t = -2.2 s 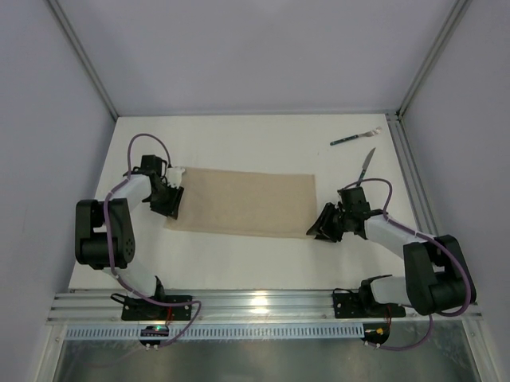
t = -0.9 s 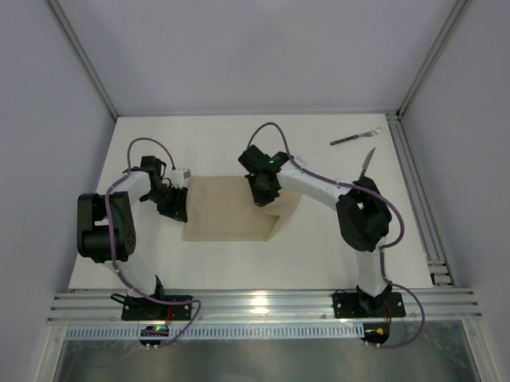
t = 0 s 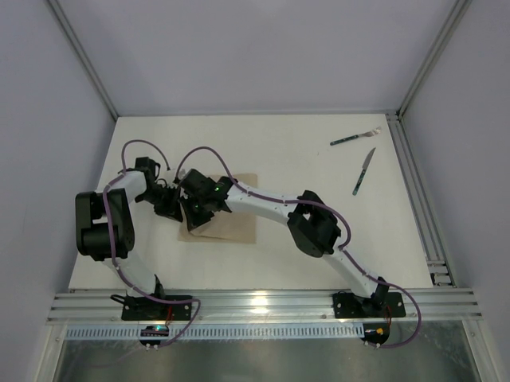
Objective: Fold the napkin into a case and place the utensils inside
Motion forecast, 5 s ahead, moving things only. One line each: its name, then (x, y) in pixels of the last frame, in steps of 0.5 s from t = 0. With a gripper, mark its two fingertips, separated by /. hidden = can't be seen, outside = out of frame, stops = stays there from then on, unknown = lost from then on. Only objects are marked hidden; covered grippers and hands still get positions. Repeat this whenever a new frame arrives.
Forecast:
beige cloth napkin: (218, 208) (217, 210) (217, 211) (217, 211) (217, 211) (217, 211) (223, 218) (227, 225) stops
robot's left gripper: (182, 220)/(182, 220) (182, 220)/(182, 220) (181, 220)/(182, 220) (171, 215)/(178, 215) (174, 228)/(184, 232) (181, 236)/(181, 236) (174, 232)/(180, 235) (174, 226)/(184, 231) (176, 221)/(184, 225) (179, 221)/(183, 223) (181, 222)/(181, 222)
robot's right gripper: (190, 230)/(190, 230) (186, 233)/(186, 233) (181, 236)/(186, 234) (196, 209)/(211, 204) (257, 174)/(267, 176) (251, 181)/(256, 183) (261, 196)/(261, 196) (272, 224)/(285, 225) (243, 176)/(250, 175) (233, 189)/(240, 188) (236, 190)/(236, 190)

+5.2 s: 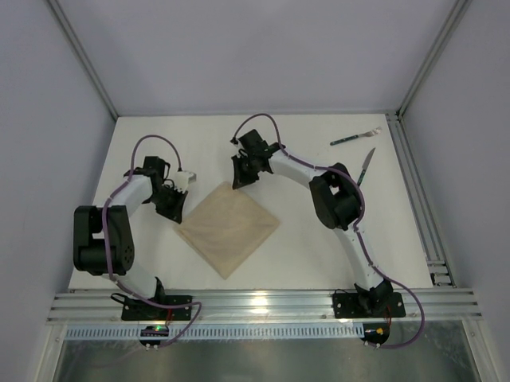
beige cloth napkin: (228, 228) (225, 226) (222, 227) (219, 228) (216, 229) (215, 229) (214, 228) (212, 228) stops
robot's left gripper: (181, 221)/(181, 221) (178, 222)/(178, 222) (170, 236)/(170, 236) (167, 236)/(168, 236) (167, 236)/(168, 236) (167, 236)/(168, 236) (163, 230)/(170, 233) (164, 218)/(168, 220) (166, 232)/(169, 233) (166, 231)/(169, 232) (165, 226)/(169, 228)
robot's right gripper: (234, 189)/(234, 189) (223, 179)/(223, 179) (219, 184)/(228, 184) (227, 184)/(236, 184) (256, 213)/(271, 211) (264, 216)/(267, 216) (264, 214)/(276, 214) (232, 239)/(232, 239) (236, 244)/(236, 244) (268, 222)/(268, 222) (256, 209)/(256, 209)

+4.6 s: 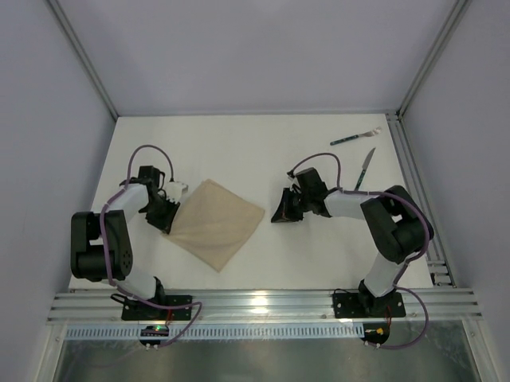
beige cloth napkin: (213, 224) (213, 224) (213, 224) (213, 224) (213, 224) (221, 224) (236, 224) (244, 224) stops
robot's left gripper: (166, 231)/(169, 232) (165, 225)/(169, 227) (164, 223)/(168, 225) (157, 222)/(164, 225) (159, 229)/(166, 232) (158, 222)/(165, 225) (175, 210)/(182, 214) (186, 212)/(196, 219) (191, 216)/(191, 216) stops
robot's right gripper: (272, 220)/(272, 220) (256, 209)/(256, 209) (258, 213)/(258, 213) (258, 200)/(269, 199) (259, 212)/(265, 212) (265, 214)/(265, 214) (293, 226)/(295, 227) (273, 174)/(279, 174) (253, 184)/(259, 182) (256, 186)/(257, 185) (255, 187)/(255, 187)

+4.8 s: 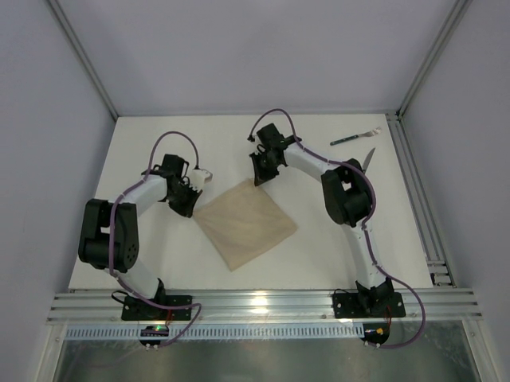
robot's left gripper: (191, 216)/(191, 216) (188, 215)/(188, 215) (186, 215)/(186, 215) (186, 215)/(186, 215) (186, 215)/(186, 215) (184, 208)/(189, 212) (188, 210)/(199, 218) (193, 215)/(195, 218) stops
robot's right gripper: (256, 185)/(256, 185) (247, 197)/(247, 197) (239, 248)/(239, 248) (234, 259)/(234, 259) (234, 264)/(236, 262) (228, 257)/(236, 249) (278, 236)/(290, 232) (288, 233)/(296, 231) (289, 227)/(289, 227) (286, 221)/(295, 219) (238, 241)/(238, 241)

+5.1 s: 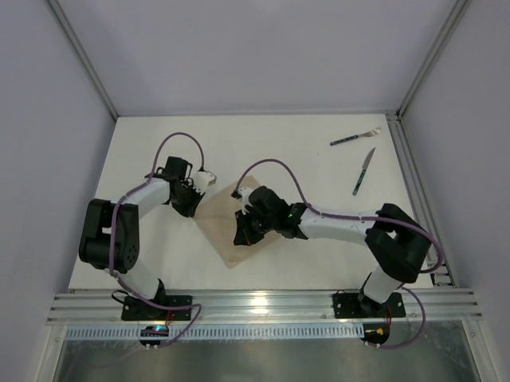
beige cloth napkin: (241, 220) (241, 220) (241, 220) (241, 220) (241, 220) (241, 219) (239, 218) (238, 216) (237, 213) stops
robot's left gripper: (193, 214)/(193, 215) (192, 214)/(193, 215) (183, 201)/(193, 210) (212, 214)/(216, 231) (236, 252)/(227, 274) (238, 258)/(234, 266) (235, 254)/(235, 254) (235, 246)/(235, 246) (232, 238)/(232, 238) (233, 226)/(233, 226) (232, 227)/(232, 227)
robot's right gripper: (235, 242)/(235, 242) (232, 261)/(232, 261) (232, 261)/(232, 261) (242, 228)/(242, 228) (277, 230)/(277, 230) (284, 229)/(289, 230) (284, 228)/(295, 231) (278, 221)/(288, 226) (283, 220)/(295, 216) (266, 249)/(273, 229) (251, 244)/(255, 224)

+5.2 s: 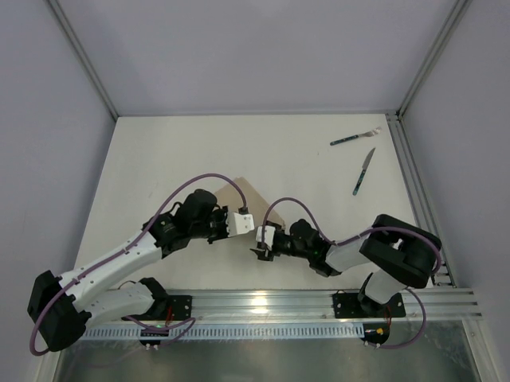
beige cloth napkin: (237, 210) (237, 210) (234, 210) (231, 210) (222, 211) (201, 213) (185, 215) (181, 219) (207, 229) (221, 232) (226, 232)
robot's left gripper: (233, 226)/(233, 226) (231, 227)/(231, 227) (229, 226)/(229, 226) (225, 224)/(225, 224) (214, 205)/(214, 205) (185, 183)/(185, 183) (151, 175)/(151, 175) (159, 168)/(159, 168) (223, 185)/(223, 185) (242, 173)/(246, 185) (185, 173)/(196, 182)
robot's right gripper: (250, 247)/(254, 228) (254, 232)/(257, 225) (265, 231)/(269, 224) (270, 229)/(273, 225) (264, 228)/(264, 228) (242, 225)/(242, 225) (199, 234)/(199, 234) (185, 240)/(185, 240) (245, 240)/(245, 240) (259, 246)/(259, 246) (267, 232)/(278, 232)

